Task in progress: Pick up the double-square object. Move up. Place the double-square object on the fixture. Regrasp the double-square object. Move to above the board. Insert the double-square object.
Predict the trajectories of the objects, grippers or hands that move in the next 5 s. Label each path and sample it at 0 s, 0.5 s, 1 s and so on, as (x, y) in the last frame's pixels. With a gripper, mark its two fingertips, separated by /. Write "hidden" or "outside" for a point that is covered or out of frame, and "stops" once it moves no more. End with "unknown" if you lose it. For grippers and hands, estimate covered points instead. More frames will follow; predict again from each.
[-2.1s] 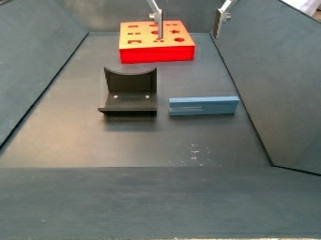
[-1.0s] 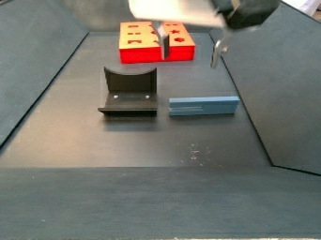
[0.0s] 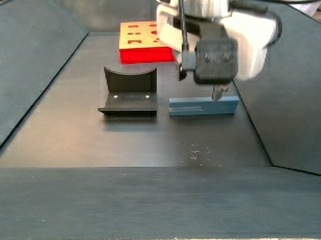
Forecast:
blue double-square peg: (203, 106) (203, 106) (203, 108) (205, 110) (208, 104) (210, 91) (214, 71) (220, 45) (210, 41) (182, 54) (159, 53)
gripper: (183, 81)/(213, 98) (187, 97)/(212, 117) (194, 108)/(204, 117) (197, 109)/(208, 118) (198, 106)/(209, 115) (201, 91)/(214, 100) (204, 73)/(217, 82) (210, 44)/(225, 52) (198, 48)/(215, 55) (172, 58)/(190, 63) (149, 62)/(168, 64)

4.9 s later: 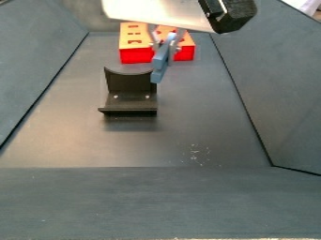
blue double-square peg: (164, 57) (142, 37) (132, 25) (128, 21) (130, 29) (130, 56) (129, 71) stops
gripper: (152, 61)/(172, 64) (134, 45)/(153, 48) (117, 24)/(137, 26) (119, 22)/(138, 23) (120, 25)/(139, 25) (122, 59)/(139, 58) (121, 79)/(137, 79) (112, 80)/(147, 79) (106, 56)/(145, 56) (101, 29)/(143, 29) outside

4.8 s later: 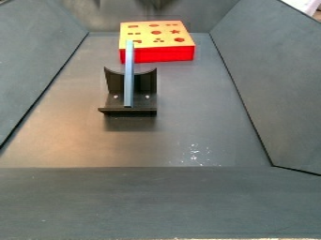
blue double-square peg: (129, 74) (129, 74) (129, 74) (129, 74) (129, 74) (129, 74) (129, 74) (129, 74) (130, 70) (130, 64) (131, 59)
gripper: (100, 2)/(142, 1) outside outside outside outside outside outside (107, 10)/(149, 7) (110, 41)/(148, 38) (114, 64)/(148, 62) (124, 60)/(140, 59)

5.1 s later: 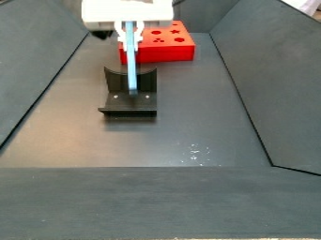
blue double-square peg: (131, 58) (132, 29) (132, 2) hidden hidden hidden hidden hidden hidden hidden (157, 8)
gripper: (124, 53)/(141, 53) (125, 21)/(143, 22) outside outside outside outside outside outside outside outside outside

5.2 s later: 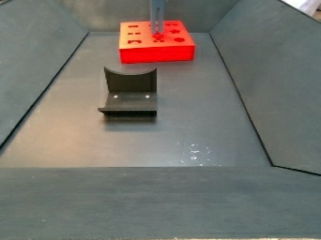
blue double-square peg: (157, 8) (151, 5) (144, 5) (140, 7) (137, 8) (136, 8) (135, 9) (135, 9) (139, 8) (138, 7) (129, 5)

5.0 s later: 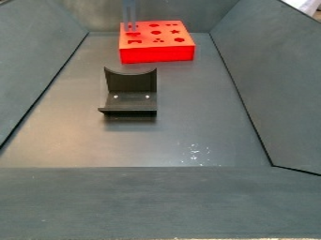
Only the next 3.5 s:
blue double-square peg: (129, 5) (131, 4) (133, 7) (130, 9) (131, 9) (132, 10) (132, 15) (133, 19)
gripper: outside outside outside outside outside outside/(137, 1) (138, 7)/(138, 10) (138, 12)/(139, 15)

